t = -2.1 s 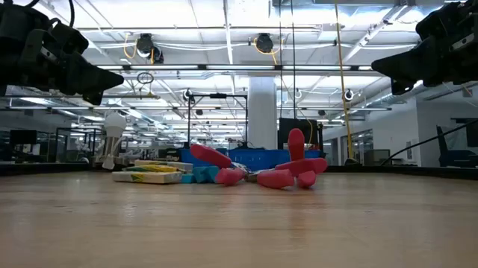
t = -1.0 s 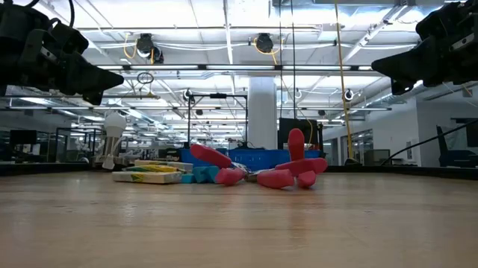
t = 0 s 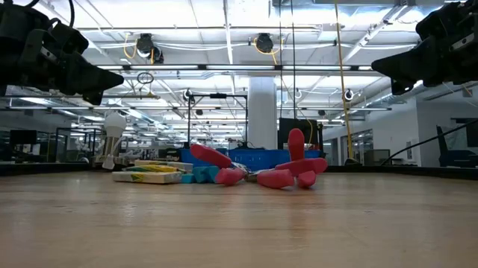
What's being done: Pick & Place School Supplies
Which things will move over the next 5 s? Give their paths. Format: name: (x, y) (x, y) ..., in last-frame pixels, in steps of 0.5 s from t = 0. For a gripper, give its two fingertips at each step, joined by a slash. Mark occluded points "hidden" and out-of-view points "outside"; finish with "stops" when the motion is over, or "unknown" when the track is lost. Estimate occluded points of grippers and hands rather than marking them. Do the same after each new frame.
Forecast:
robot's right gripper: (373, 68)/(373, 68) (373, 68)/(373, 68) (373, 68)/(373, 68) (373, 68)/(373, 68) (373, 68)/(373, 68) (373, 68)/(373, 68) (373, 68)/(373, 68) (369, 30)/(369, 30) (348, 32)/(344, 40) (311, 103)/(300, 101) (316, 146)/(300, 131)

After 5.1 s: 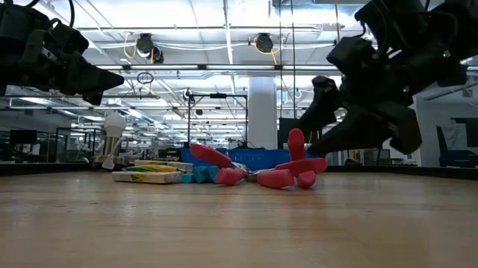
red-handled hole punch: (301, 161) (300, 161) (313, 162) (324, 164) (322, 163) (318, 164) (314, 165) (314, 167) (315, 168) (329, 171) (338, 172)
robot's right gripper: (310, 146)/(295, 131) (303, 150)/(288, 136) (286, 150)/(277, 132) (295, 150)/(287, 133) (304, 152)/(299, 142) (312, 141)/(310, 139) (315, 144)/(311, 139) (304, 147)/(298, 140) (312, 164)/(305, 159) (325, 167)/(317, 164) (331, 185)/(325, 182)

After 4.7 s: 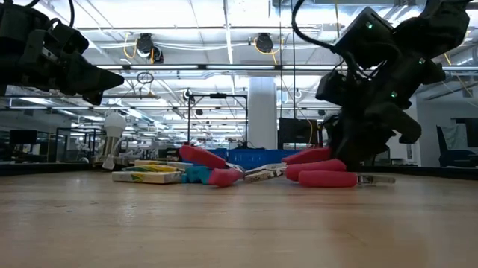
red-handled hole punch: (338, 173) (338, 172) (332, 157) (318, 107) (295, 78) (291, 103) (288, 128) (288, 136) (290, 140) stops
red-handled hole punch: (290, 168) (288, 167) (285, 159) (286, 159) (293, 176) stops
robot's right gripper: (330, 168)/(323, 166) (330, 188)/(327, 185) (321, 175)/(320, 174) (308, 90)/(307, 92) (283, 77)/(284, 78) (276, 109)/(278, 110) (286, 128)/(288, 129) (290, 134)/(292, 135) (293, 138)/(295, 138) stops

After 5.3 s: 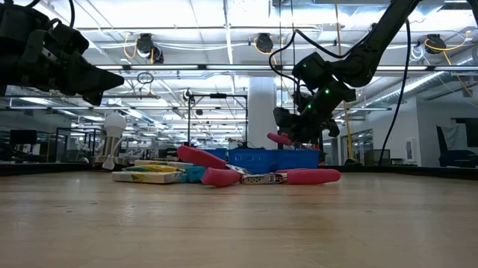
red-handled hole punch: (293, 176) (293, 176) (293, 176) (293, 176) (293, 176) (294, 176) (289, 159) (280, 127) (283, 122) (291, 134) (294, 140)
robot's right gripper: (291, 137)/(296, 138) (285, 133)/(296, 135) (246, 118)/(252, 123) (287, 155)/(282, 158) (329, 179)/(320, 177) (322, 181)/(319, 179) (313, 162)/(311, 162) (294, 123)/(294, 123) (285, 115)/(287, 115) (289, 132)/(291, 133) (290, 143)/(292, 143)

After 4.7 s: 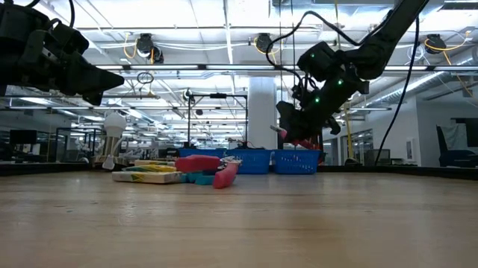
robot's right gripper: (290, 137)/(292, 138) (291, 143)/(293, 143) (291, 143)/(293, 143) (290, 143)/(293, 143) (285, 140)/(294, 141) (277, 138)/(285, 142) (287, 145)/(295, 148) (283, 149)/(290, 151) (279, 137)/(285, 139) (246, 111)/(248, 115) (239, 133)/(239, 129)

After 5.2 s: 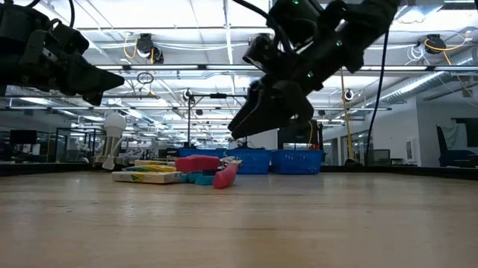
red-handled hole punch: (212, 168) (218, 166) (224, 164) (215, 170) (219, 165) (222, 161) (231, 132) (253, 126) (286, 147) (290, 149) (290, 150)
robot's right gripper: (242, 135)/(237, 128) (251, 156)/(240, 145) (243, 168)/(232, 154) (248, 172)/(238, 162) (265, 181)/(259, 177) (262, 171)/(257, 168) (251, 123)/(251, 122) (274, 125)/(278, 125) (295, 147)/(300, 147) (299, 148)/(304, 148) (296, 148)/(305, 149)

